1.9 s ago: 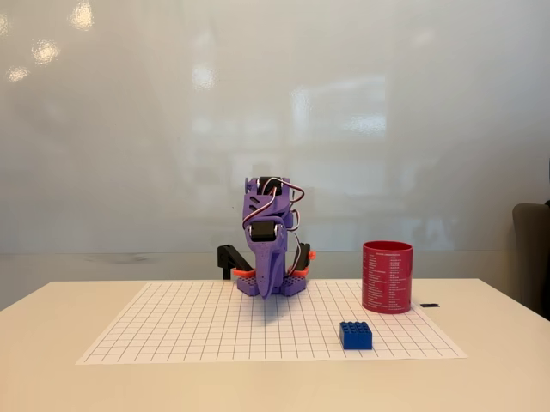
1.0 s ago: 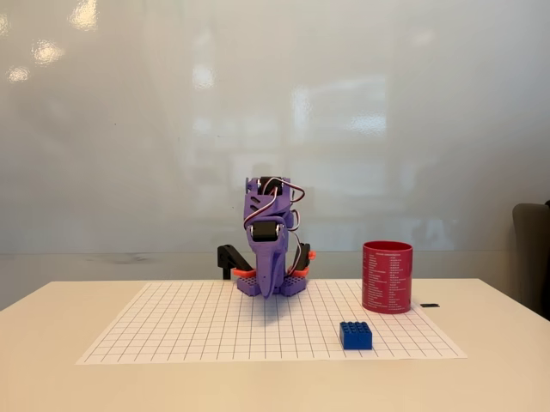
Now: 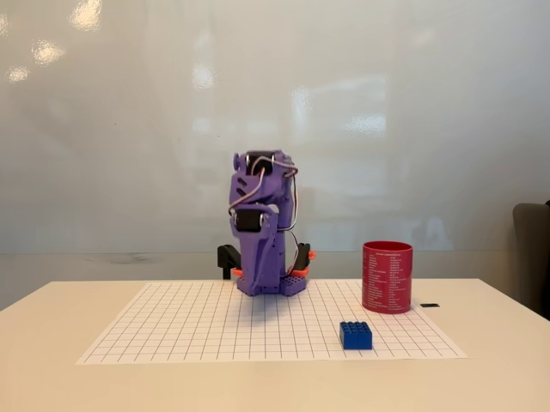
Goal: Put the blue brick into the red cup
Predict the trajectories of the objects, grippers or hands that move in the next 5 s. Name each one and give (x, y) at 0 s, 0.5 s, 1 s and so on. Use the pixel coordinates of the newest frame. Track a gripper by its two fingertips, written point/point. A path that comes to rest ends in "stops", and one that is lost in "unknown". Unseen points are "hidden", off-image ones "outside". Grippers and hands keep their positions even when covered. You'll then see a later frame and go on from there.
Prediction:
blue brick: (356, 336) (356, 336) (356, 336) (356, 336) (356, 336) (356, 336) (356, 336) (356, 336) (356, 336) (353, 332) (344, 319)
gripper: (252, 289)/(252, 289) (272, 252)/(272, 252) (310, 282)/(310, 282) (340, 302)/(340, 302) (346, 321)/(346, 322) (340, 301)/(347, 337) (340, 323)/(338, 354) (335, 326)/(335, 327) (352, 319)/(358, 346) (352, 326)/(355, 344) (347, 326)/(346, 335)

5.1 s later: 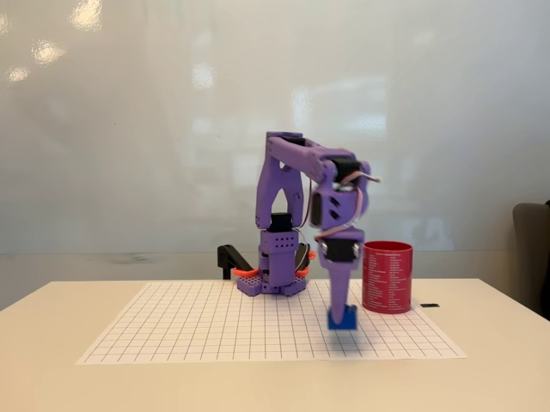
blue brick: (342, 317) (321, 212) (375, 175) (390, 198) (396, 216) (391, 223) hidden hidden hidden hidden hidden
gripper: (341, 317)/(340, 324) (314, 226)/(315, 221) (374, 180)/(385, 171) (396, 193)/(409, 186) (388, 224)/(403, 219) (381, 231)/(396, 227) (377, 229)/(418, 220) (378, 233)/(383, 231) (375, 221)/(375, 221) (273, 134)/(273, 134) (264, 165)/(264, 165)

